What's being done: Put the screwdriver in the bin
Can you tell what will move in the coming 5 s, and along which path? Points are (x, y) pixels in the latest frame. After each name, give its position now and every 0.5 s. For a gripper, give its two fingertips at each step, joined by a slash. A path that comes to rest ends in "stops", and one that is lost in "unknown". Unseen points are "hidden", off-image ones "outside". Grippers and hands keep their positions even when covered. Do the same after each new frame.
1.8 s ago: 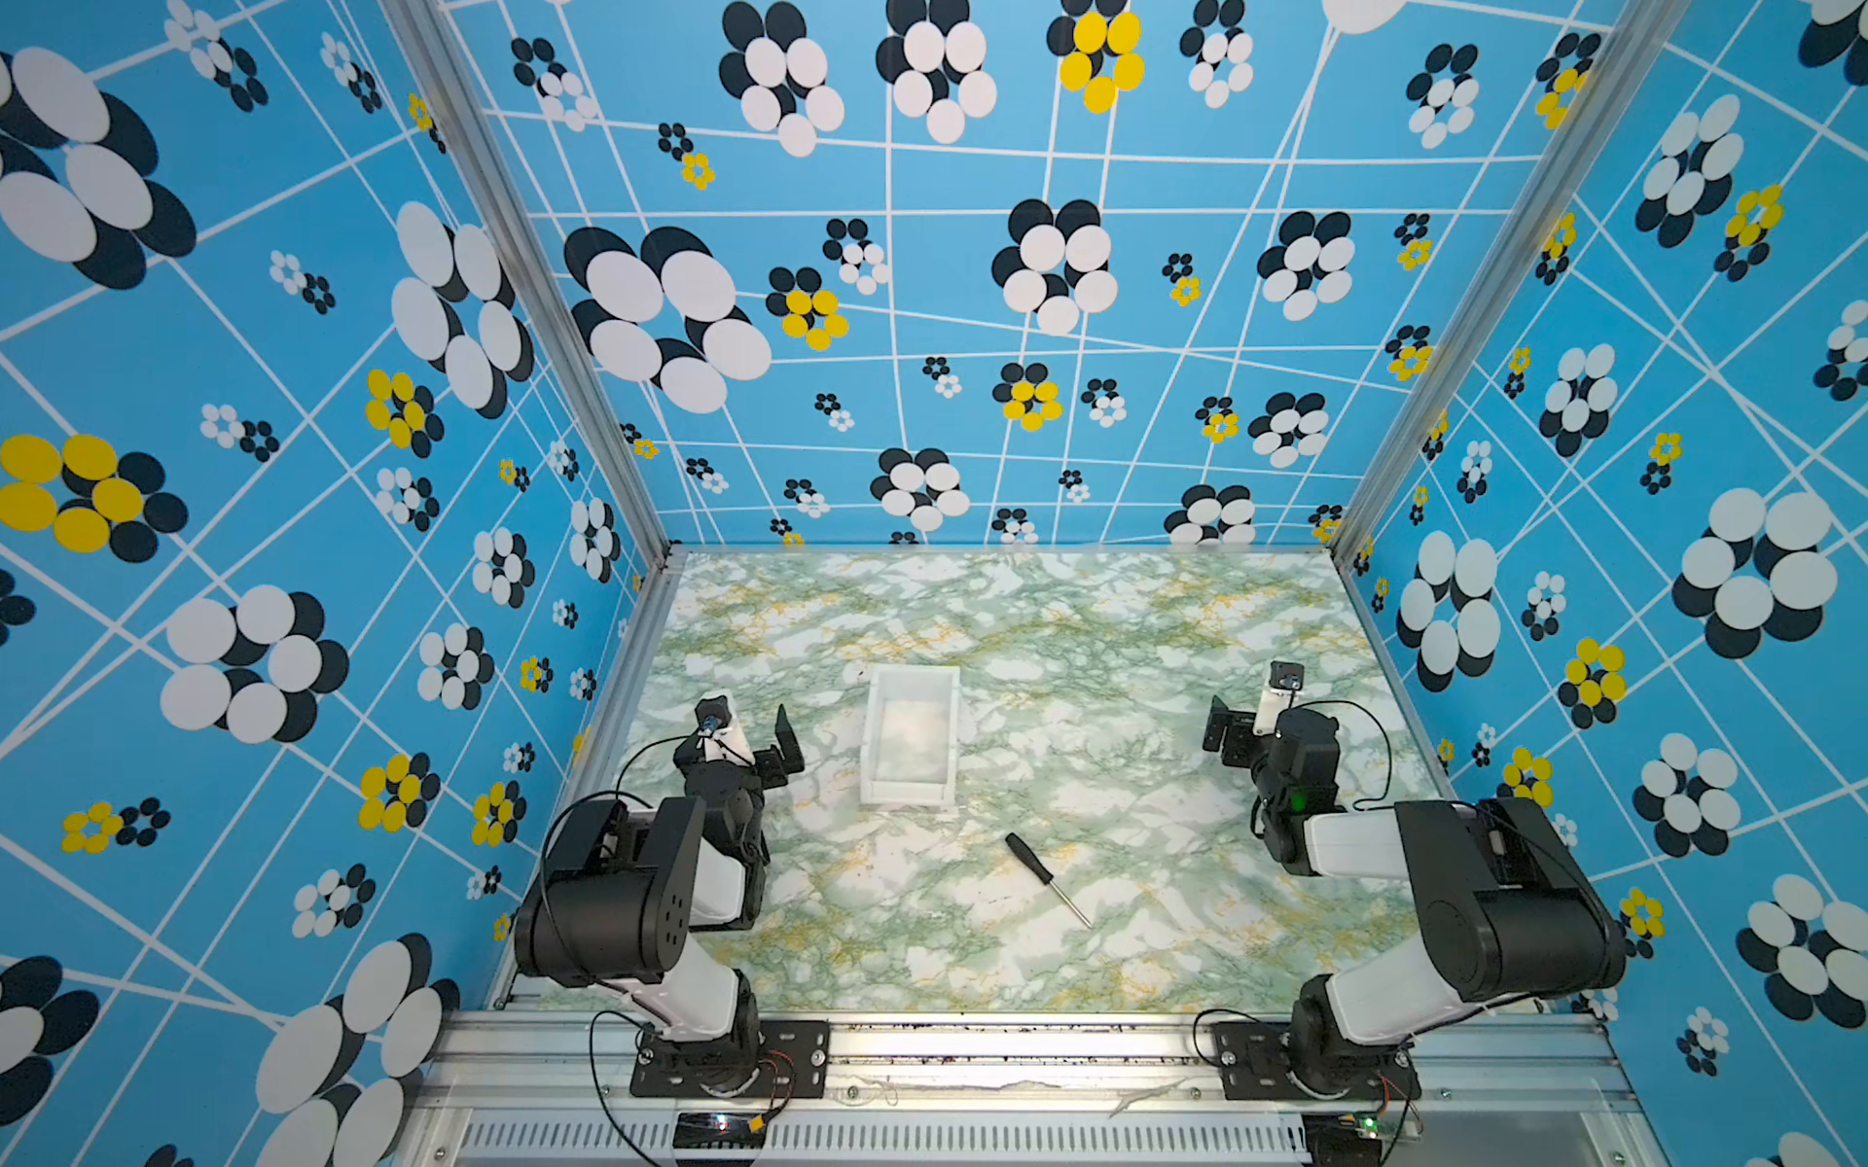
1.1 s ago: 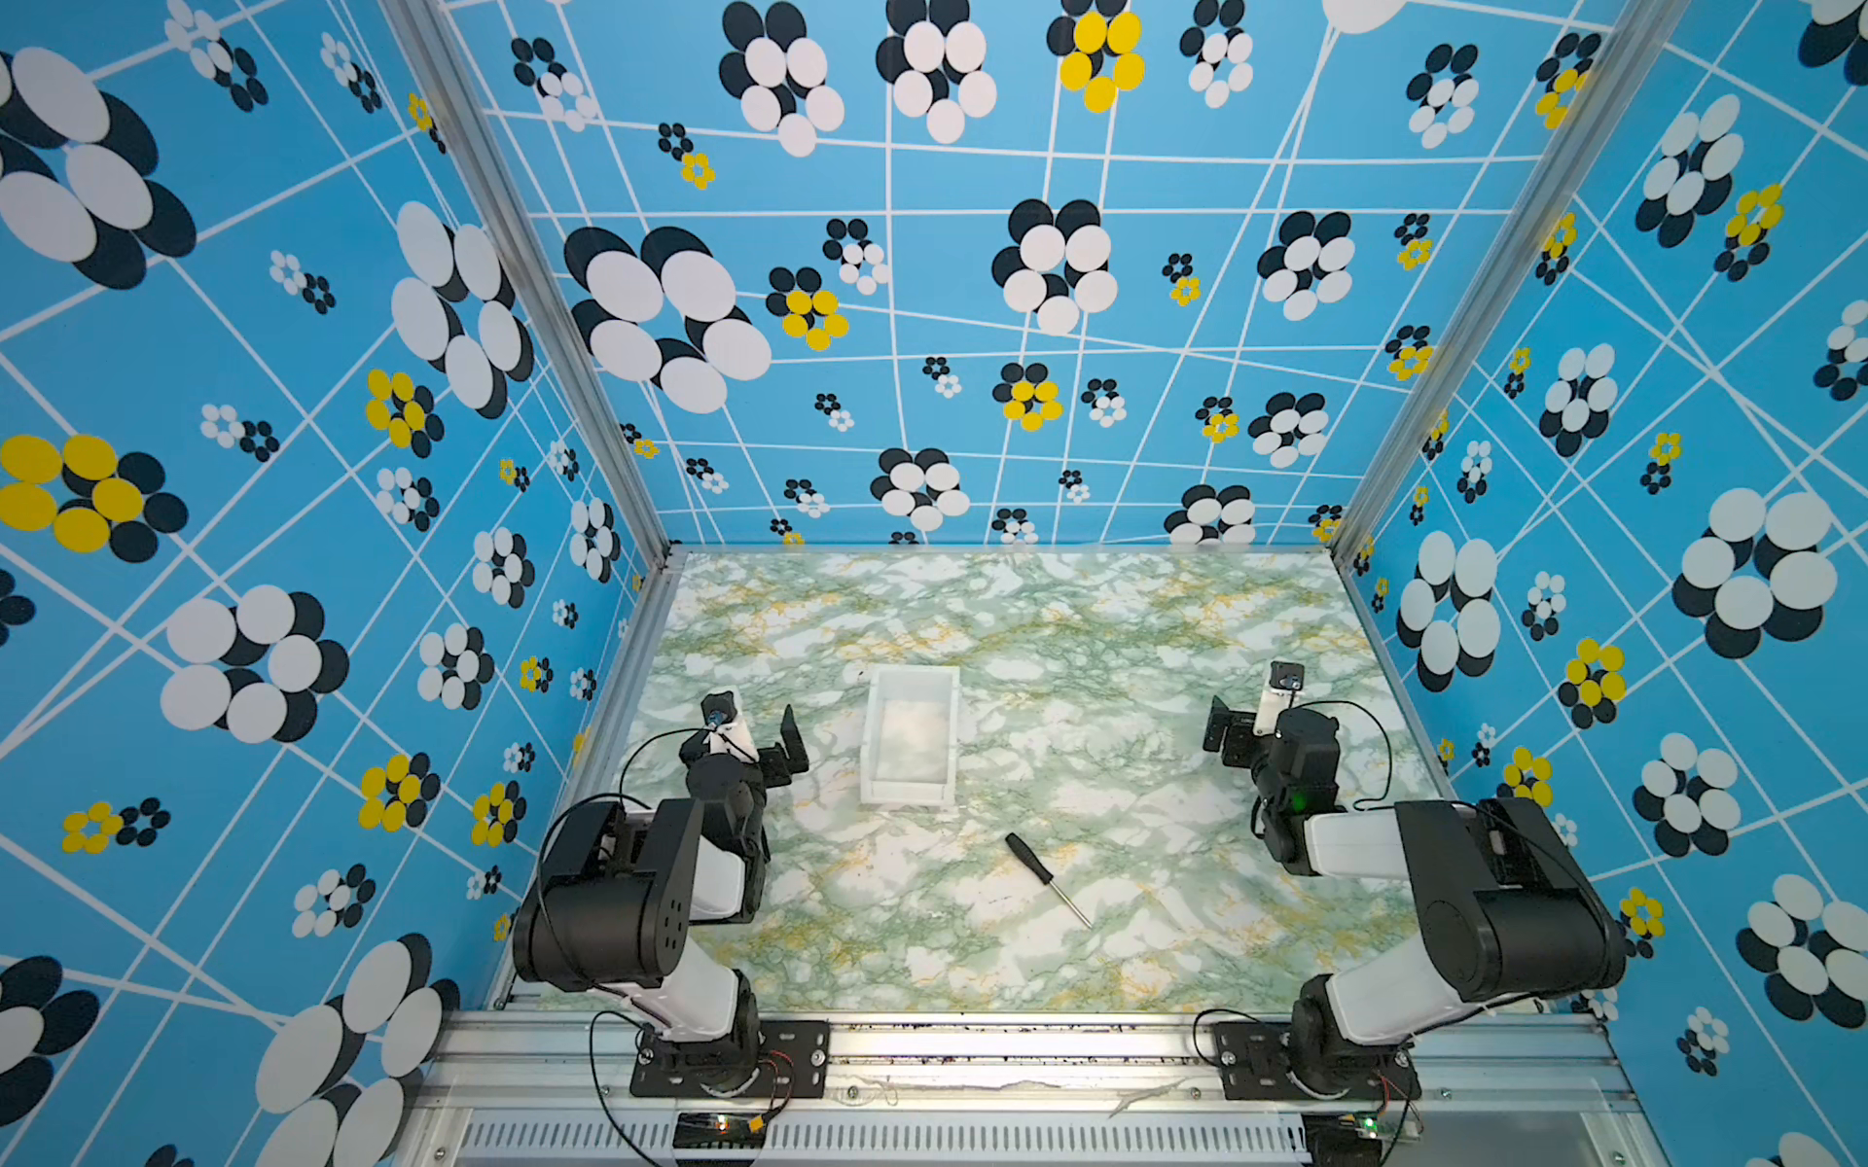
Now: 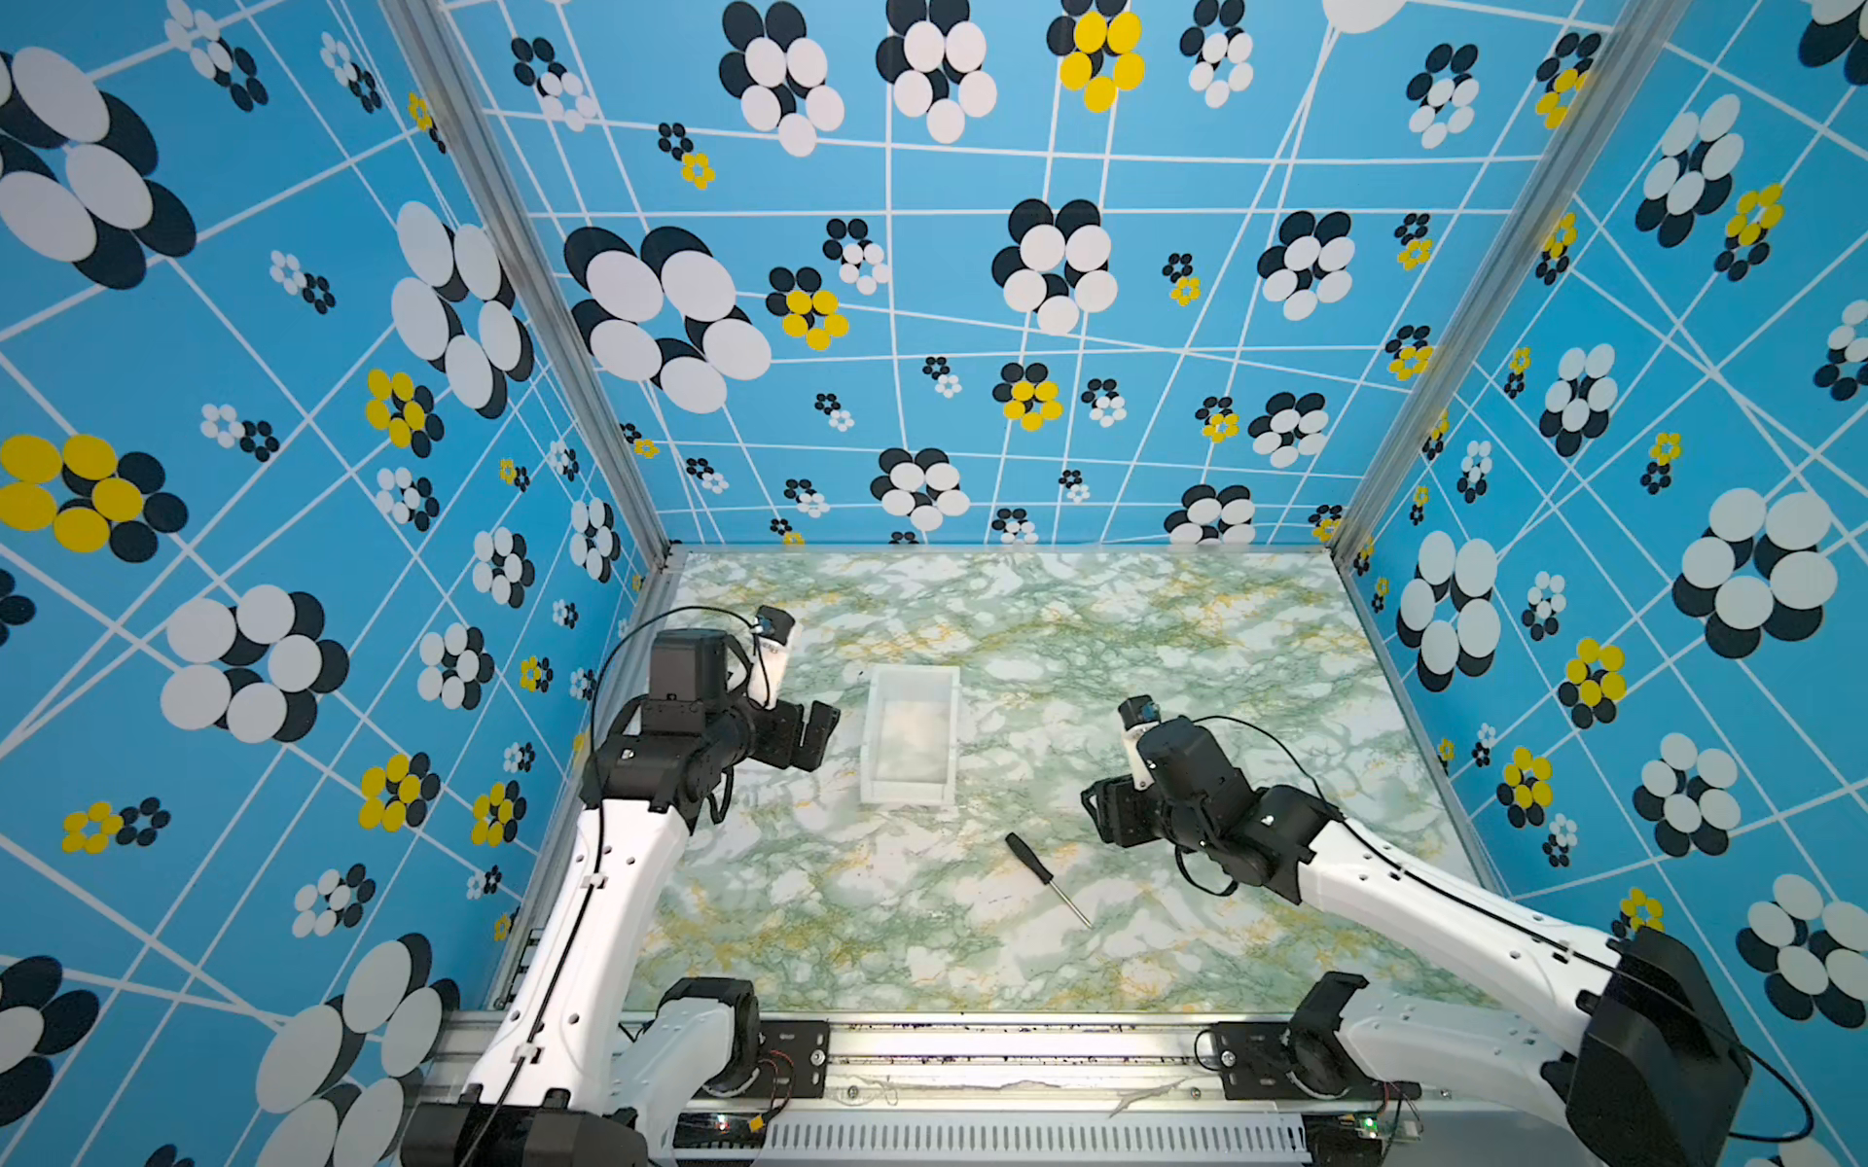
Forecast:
black-handled screwdriver: (1042, 875) (1042, 875) (1042, 875) (1042, 875) (1043, 876) (1046, 877) (1045, 846) (992, 748) (928, 703) (915, 714) (911, 722)
left gripper: (838, 709)/(774, 697) (884, 771)/(830, 738) (884, 779)/(831, 745) (884, 782)/(832, 747) (885, 786)/(835, 750) (887, 789)/(837, 752) (880, 785)/(828, 750) (859, 768)/(802, 740) stops
right gripper: (1086, 794)/(1138, 773) (1042, 856)/(1078, 831) (1022, 860)/(1055, 836) (1016, 863)/(1047, 841) (1016, 861)/(1042, 847) (1020, 863)/(1040, 850) (1017, 830)/(1034, 820) (967, 731)/(984, 722) (905, 685)/(923, 676) (895, 697)/(913, 688) (892, 705)/(911, 697)

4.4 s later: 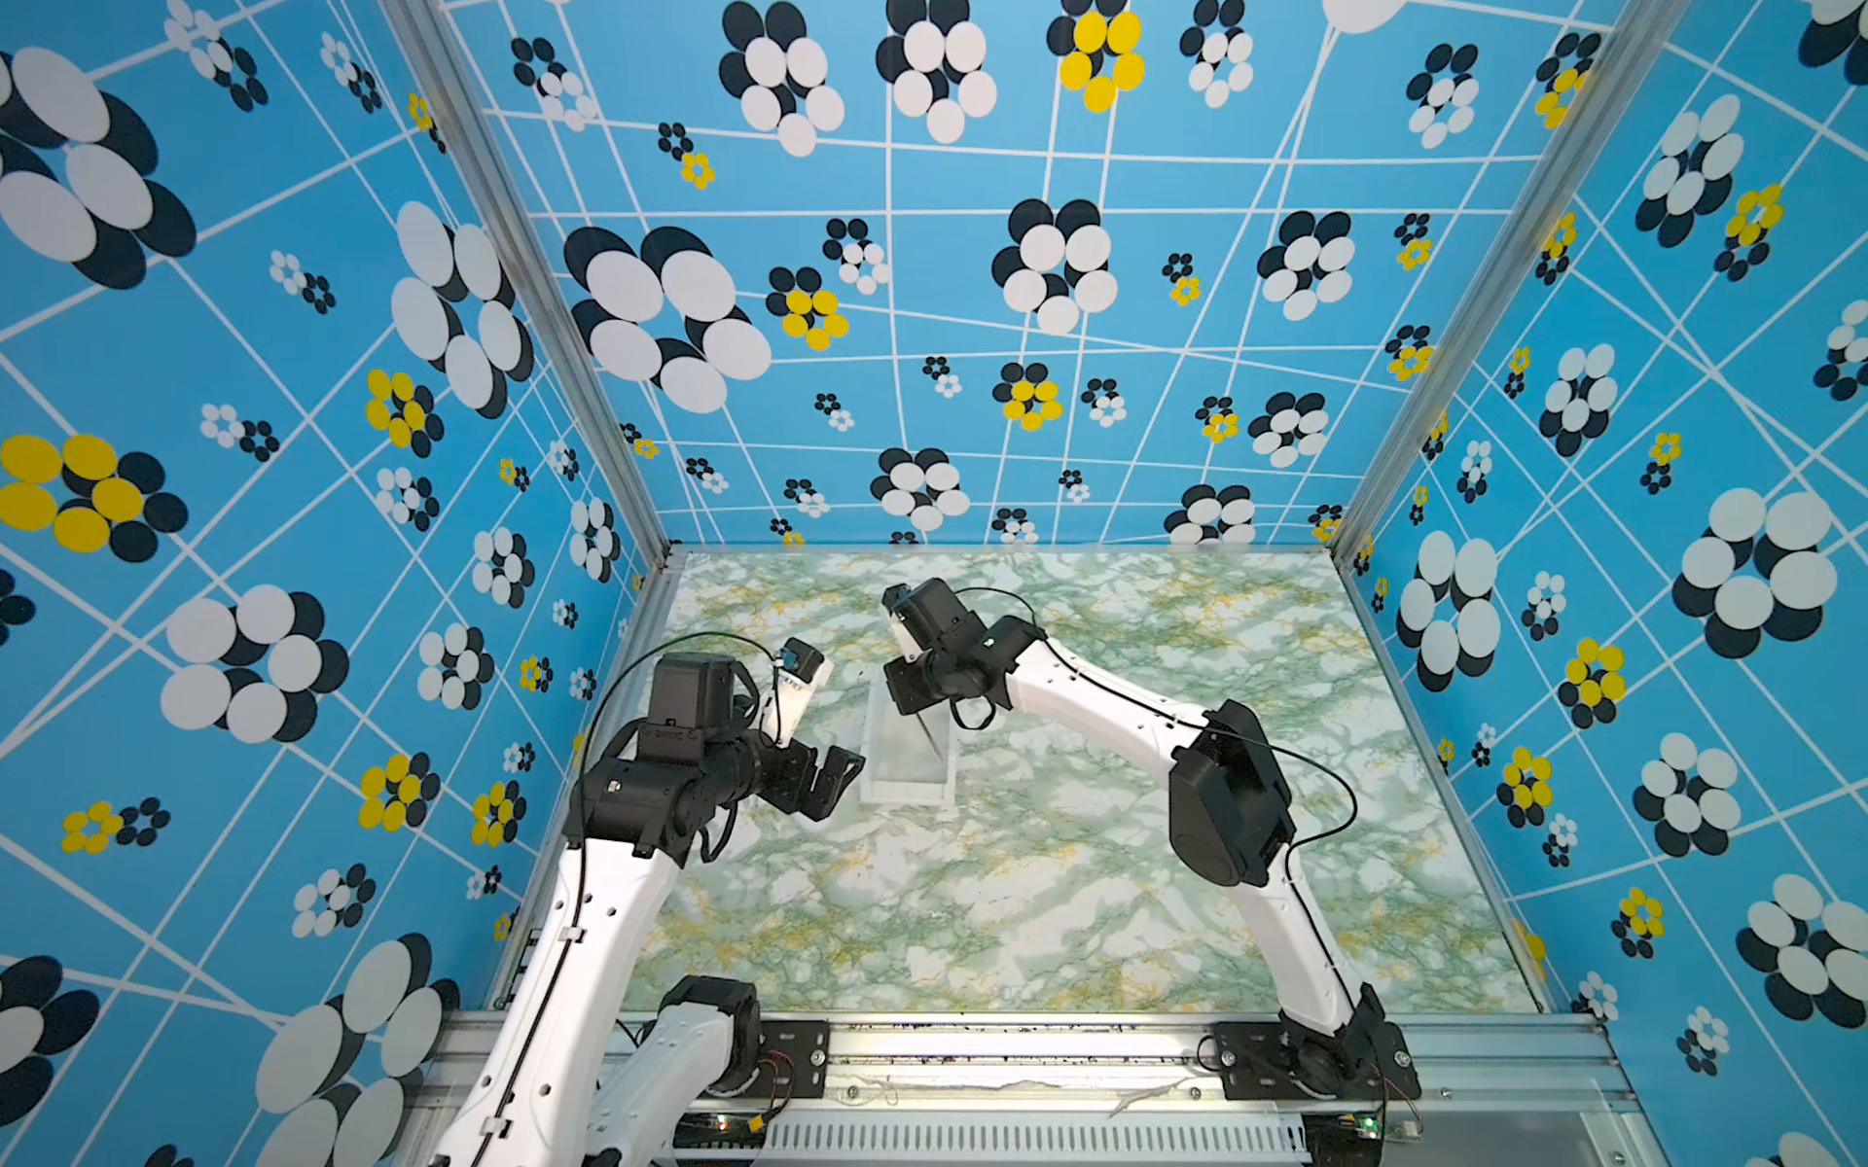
left gripper: (864, 759)/(803, 735) (867, 759)/(803, 735) (864, 759)/(803, 735) (864, 759)/(803, 735) (862, 759)/(801, 735) (858, 762)/(795, 741) (846, 752)/(782, 736) (827, 728)/(764, 717) (808, 709)/(746, 708) (797, 713)/(735, 722) (800, 717)/(737, 728)
right gripper: (896, 694)/(914, 686) (893, 703)/(911, 694) (890, 709)/(911, 703) (890, 715)/(911, 706) (886, 711)/(919, 700) (909, 692)/(952, 677) (1009, 668)/(1063, 659) (1107, 666)/(1170, 670) (1152, 677)/(1214, 684) (1200, 690)/(1263, 700) (1222, 702)/(1286, 714)

